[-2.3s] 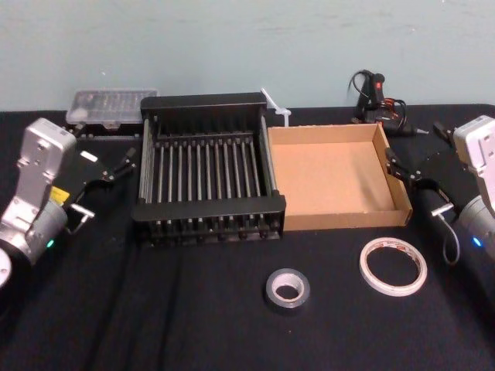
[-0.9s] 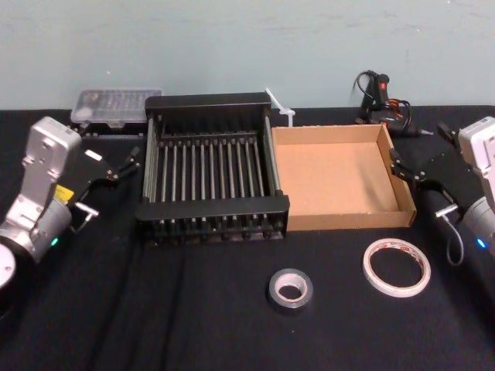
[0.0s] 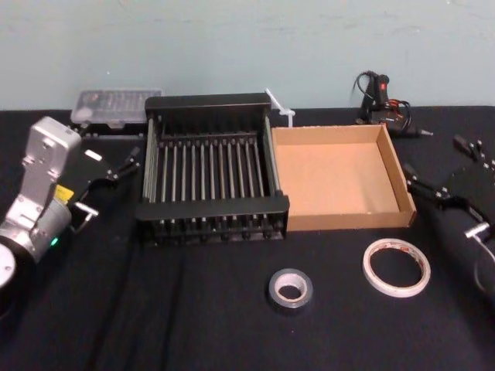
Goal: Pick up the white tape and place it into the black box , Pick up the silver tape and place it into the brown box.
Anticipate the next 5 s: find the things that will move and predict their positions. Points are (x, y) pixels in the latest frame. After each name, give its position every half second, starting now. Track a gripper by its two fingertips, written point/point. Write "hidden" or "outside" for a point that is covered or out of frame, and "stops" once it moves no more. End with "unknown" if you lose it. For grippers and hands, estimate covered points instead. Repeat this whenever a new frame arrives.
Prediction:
robot's right gripper: (407, 167)/(454, 142) (408, 216)/(452, 191) (410, 250)/(452, 228) (401, 259)/(442, 239) (395, 259)/(435, 239) (391, 261)/(430, 242) (390, 262)/(428, 243) (390, 262)/(428, 243) (390, 262)/(428, 243) (395, 259)/(422, 246) (405, 255)/(415, 250)

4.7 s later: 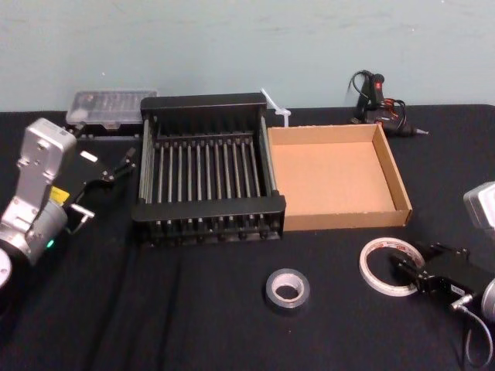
white tape roll: (394, 267) (387, 272) (390, 273) (385, 262) (376, 236) (358, 205) (334, 181) (308, 169) (282, 160) (258, 155) (247, 151)
robot's right gripper: (399, 257)/(418, 247) (409, 254)/(413, 252) (409, 254)/(413, 252) (404, 248)/(408, 246) (396, 216)/(400, 213) (375, 184)/(379, 181) (351, 158)/(355, 156) (322, 143)/(326, 140) (293, 136)/(296, 133) (275, 132)/(279, 129) (265, 129)/(269, 126)

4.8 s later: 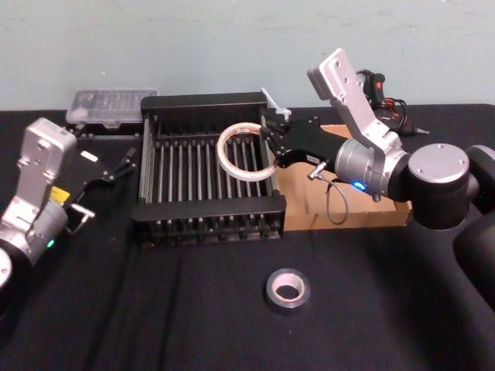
white tape roll: (247, 151) (247, 151) (245, 176) (245, 182) stops
robot's right gripper: (267, 130)/(270, 127) (266, 129)/(269, 126) (259, 132)/(272, 122) (251, 139)/(279, 115) (253, 138)/(286, 110) (282, 143)/(317, 113) (312, 191)/(346, 157) (301, 242)/(330, 205) (291, 264)/(318, 228) (287, 279)/(313, 243) (285, 284)/(310, 248)

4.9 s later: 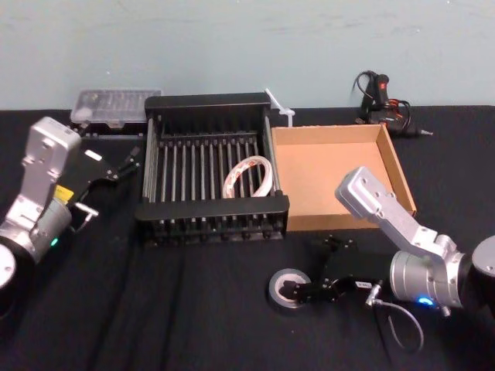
silver tape roll: (288, 291) (288, 291) (288, 291) (291, 289) (293, 287) (295, 285) (301, 273) (324, 233) (343, 188) (347, 167) (347, 162)
robot's right gripper: (285, 283)/(311, 247) (284, 285)/(309, 249) (284, 285)/(309, 249) (287, 280)/(305, 254) (295, 271)/(301, 262) (296, 270)/(300, 263) (303, 262)/(307, 256) (332, 217)/(338, 212) (355, 172)/(361, 169) (358, 152)/(365, 149) (359, 150)/(365, 147)

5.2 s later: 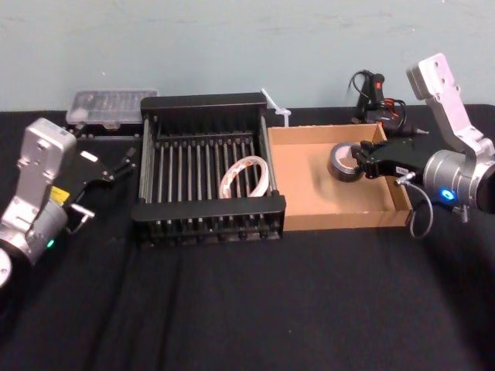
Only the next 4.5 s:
silver tape roll: (347, 162) (347, 177) (349, 183) stops
robot's right gripper: (359, 150)/(365, 147) (348, 153)/(371, 143) (342, 157)/(378, 140) (343, 154)/(380, 136) (370, 140)/(416, 121) (383, 148)/(432, 132) stops

